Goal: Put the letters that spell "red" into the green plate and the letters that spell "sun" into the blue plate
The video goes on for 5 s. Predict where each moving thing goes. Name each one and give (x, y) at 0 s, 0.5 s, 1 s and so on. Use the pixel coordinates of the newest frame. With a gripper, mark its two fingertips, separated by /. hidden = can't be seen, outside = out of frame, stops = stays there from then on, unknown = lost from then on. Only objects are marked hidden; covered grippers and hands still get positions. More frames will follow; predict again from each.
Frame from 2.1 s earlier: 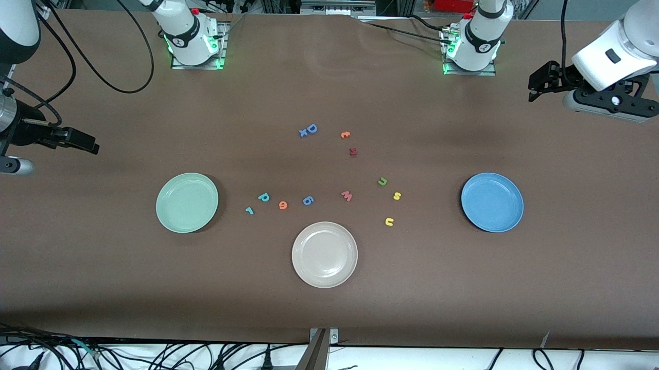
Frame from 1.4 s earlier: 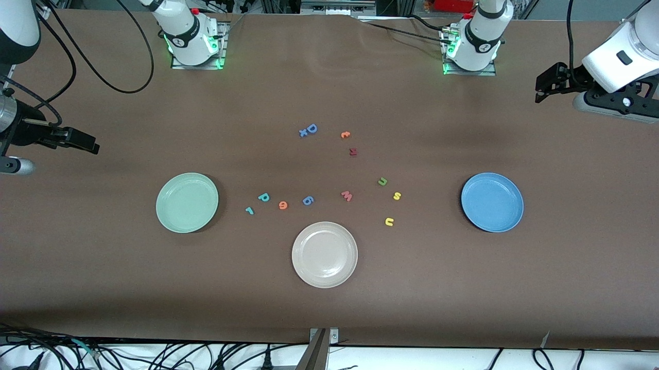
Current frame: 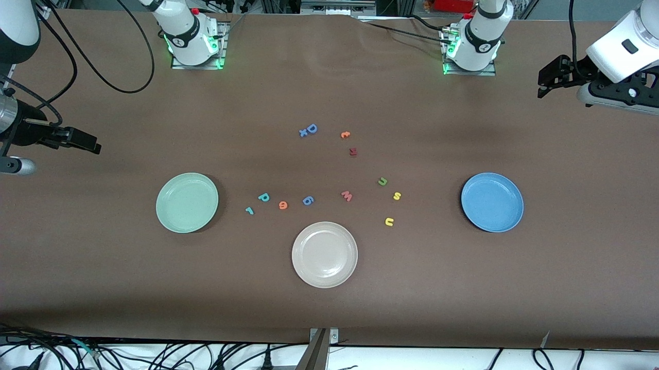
robot's left gripper: (541, 94)/(584, 102) (535, 100)/(577, 109) (534, 99)/(577, 108) (529, 105)/(570, 114) (528, 108)/(569, 116) (538, 112)/(581, 117) (542, 120)/(584, 124) (538, 118)/(581, 123) (538, 120)/(581, 125) (543, 122)/(586, 127) (549, 125)/(592, 132)

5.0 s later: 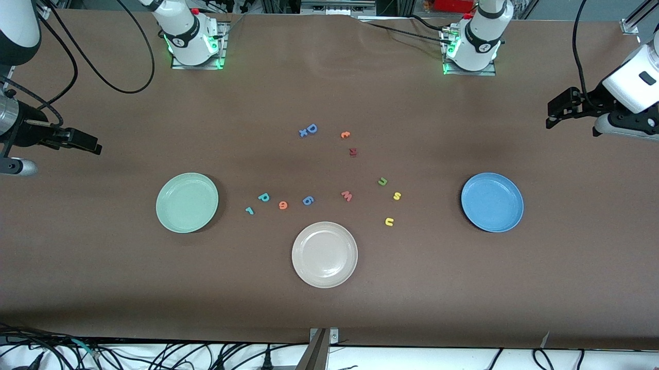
robot's left gripper: (548, 124)/(591, 132) (558, 124)/(601, 133) (557, 124)/(600, 133) (555, 125)/(598, 134) (553, 125)/(595, 134) (542, 124)/(583, 133) (497, 135)/(532, 148) (433, 169)/(463, 183) (406, 204)/(433, 218) (373, 207)/(398, 218) (374, 214)/(398, 225)
robot's right gripper: (62, 146)/(99, 151) (62, 146)/(99, 151) (62, 147)/(99, 151) (62, 147)/(99, 151) (62, 147)/(99, 151) (62, 147)/(99, 151) (62, 147)/(99, 151) (65, 147)/(102, 151) (103, 160)/(138, 164) (174, 181)/(205, 185) (208, 197)/(236, 203)

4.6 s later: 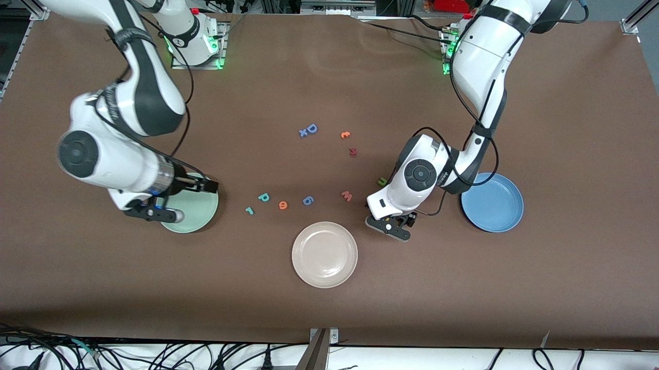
robot's left gripper: (373, 210)/(398, 221) (374, 214)/(398, 225) (383, 220)/(393, 224) (389, 220)/(396, 223) (417, 220)/(426, 223) (467, 218)/(476, 221) (494, 207)/(502, 210) (486, 201)/(502, 207) (454, 192)/(481, 204) (405, 186)/(433, 195) (388, 195)/(414, 205)
robot's right gripper: (183, 184)/(213, 189) (210, 198)/(238, 205) (230, 206)/(256, 214) (236, 211)/(261, 219) (235, 210)/(260, 217) (237, 209)/(259, 215) (240, 210)/(255, 214) (241, 209)/(253, 213) stops

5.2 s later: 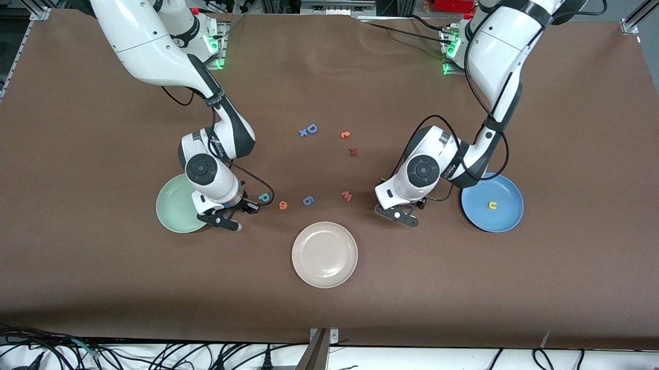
robot's left gripper: (384, 193)/(410, 203) (385, 190)/(409, 200) (384, 190)/(407, 200) (386, 189)/(407, 197) (387, 189)/(406, 197) (389, 190)/(402, 196) (394, 193)/(400, 195) (415, 190)/(421, 192) (465, 198)/(471, 201) (468, 195)/(478, 199) (453, 190)/(479, 202)
robot's right gripper: (244, 209)/(249, 211) (234, 211)/(239, 212) (196, 210)/(201, 211) (182, 203)/(187, 204) (184, 202)/(190, 203) (181, 202)/(192, 203) (179, 200)/(205, 205) (206, 200)/(232, 208) (230, 201)/(254, 211) (245, 197)/(269, 208) (251, 195)/(273, 205)

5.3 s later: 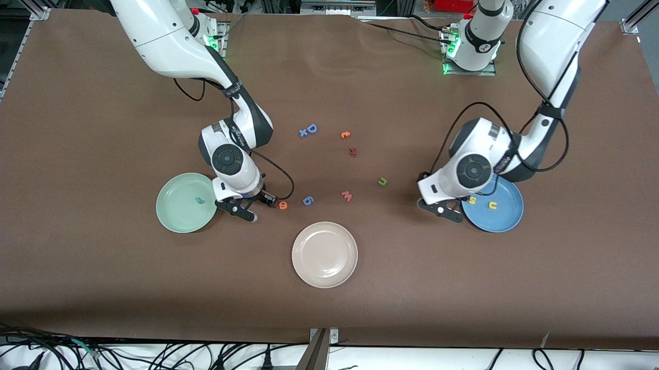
robot's left gripper: (427, 183)/(453, 194) (382, 172)/(408, 182) (376, 178)/(401, 186) (372, 177)/(397, 185) (374, 180)/(389, 185) (381, 183)/(388, 185) (404, 184)/(412, 187) (466, 198)/(474, 203) (480, 197)/(487, 202) (479, 189)/(486, 194) (475, 183)/(497, 199)
robot's right gripper: (253, 196)/(271, 204) (258, 197)/(270, 202) (260, 198)/(269, 202) (261, 198)/(268, 202) (261, 199)/(268, 202) (258, 198)/(265, 201) (239, 202)/(247, 205) (196, 204)/(204, 205) (175, 204)/(183, 204) stops

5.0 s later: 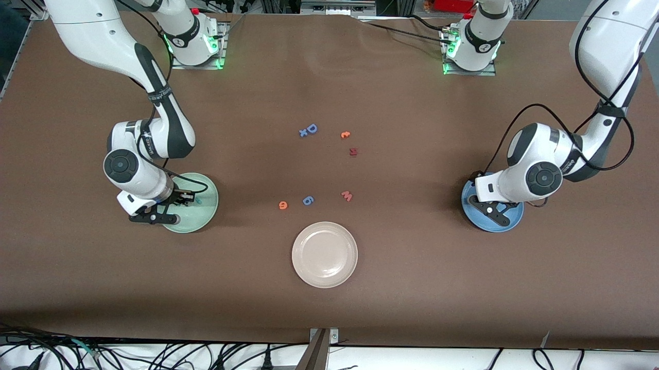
robot's left gripper: (475, 183)/(496, 198) (453, 174)/(477, 190) (424, 164)/(454, 172) (446, 166)/(480, 165) (475, 167)/(510, 164) (510, 155)/(550, 156) (514, 140)/(554, 143) (512, 127)/(551, 131) stops
robot's right gripper: (178, 203)/(186, 204) (168, 203)/(191, 205) (180, 202)/(208, 206) (206, 201)/(233, 207) (236, 205)/(262, 215) (257, 206)/(281, 216) (264, 202)/(287, 212) (270, 199)/(291, 208) (274, 202)/(287, 207) stops

